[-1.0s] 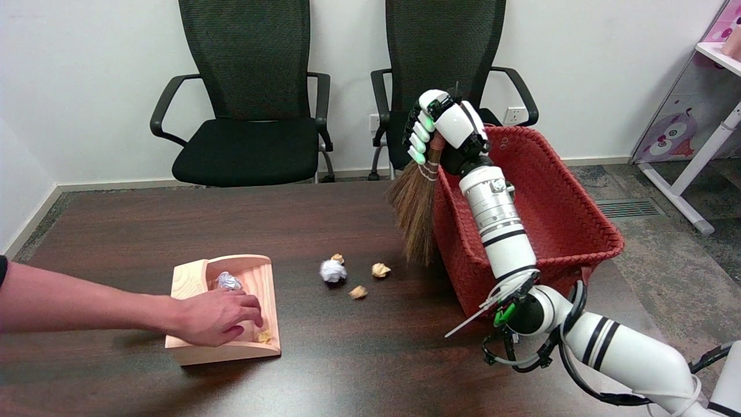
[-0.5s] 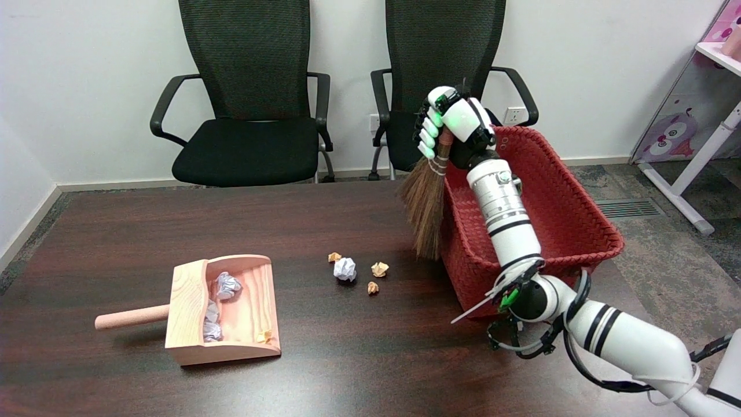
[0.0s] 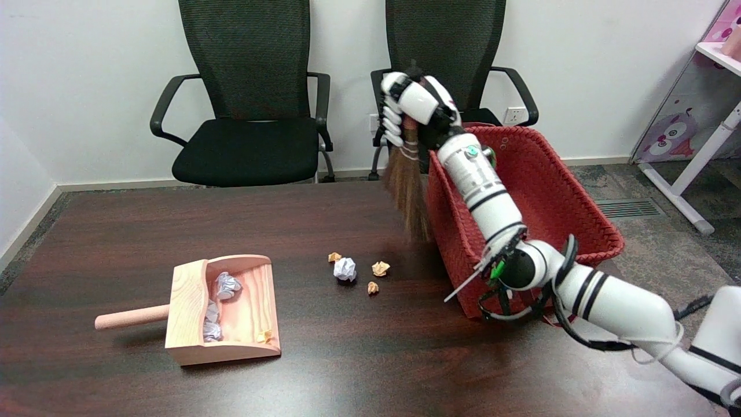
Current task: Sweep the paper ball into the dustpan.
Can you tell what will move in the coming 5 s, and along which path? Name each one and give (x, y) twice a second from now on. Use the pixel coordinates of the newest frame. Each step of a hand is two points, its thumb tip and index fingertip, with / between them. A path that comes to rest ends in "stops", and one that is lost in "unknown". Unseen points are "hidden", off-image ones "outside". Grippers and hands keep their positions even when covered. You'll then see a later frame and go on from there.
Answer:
brown straw hand broom: (408, 174) (376, 164) (383, 199) (403, 214) (404, 227) (395, 241) (374, 256) (350, 266) (323, 270) (322, 253) (349, 220)
white crumpled paper ball: (344, 269) (344, 269) (344, 269) (344, 269) (344, 269) (344, 269) (344, 269) (328, 272) (287, 281) stops
small orange paper ball: (335, 257) (335, 257) (335, 257) (335, 257) (335, 257) (335, 257) (335, 257) (324, 262) (296, 272) stops
orange crumpled paper ball: (380, 270) (380, 270) (380, 270) (380, 270) (380, 270) (380, 270) (380, 270) hidden (289, 299) stops
small orange paper ball: (373, 287) (373, 287) (373, 287) (373, 287) (373, 287) (373, 287) (373, 287) hidden (298, 314) stops
white five-fingered robot hand: (408, 83)/(397, 111) (358, 73)/(346, 114) (353, 109)/(345, 149) (375, 122)/(365, 162) (375, 137)/(366, 175) (363, 157)/(354, 193) (341, 175)/(331, 212) (325, 184)/(315, 220) (315, 185)/(304, 218) (338, 168)/(328, 195) (385, 134)/(374, 156)

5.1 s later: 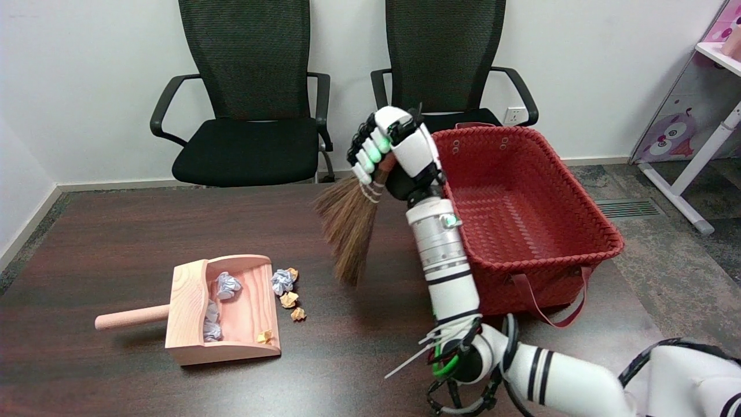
brown straw hand broom: (358, 212) (372, 196) (368, 205) (327, 240) (312, 270) (295, 283) (262, 277) (276, 250) (302, 220) (328, 189) (367, 198)
white crumpled paper ball: (281, 281) (281, 281) (281, 281) (281, 281) (281, 281) (280, 283) (242, 320) (233, 329) stops
small orange paper ball: (292, 275) (292, 275) (292, 275) (292, 275) (292, 275) hidden (232, 312) stops
orange crumpled paper ball: (289, 299) (289, 299) (289, 299) (289, 299) (289, 299) (289, 300) (258, 308) (250, 310) stops
small orange paper ball: (298, 314) (298, 314) (298, 314) (298, 314) (298, 314) (298, 314) (261, 329) (252, 333) stops
white five-fingered robot hand: (396, 125)/(386, 147) (382, 103)/(372, 132) (332, 118)/(323, 156) (279, 170)/(274, 208) (255, 203)/(251, 240) (241, 207)/(236, 242) (244, 187)/(235, 223) (284, 157)/(274, 190) (333, 126)/(323, 153) (382, 95)/(371, 116) (408, 102)/(397, 124)

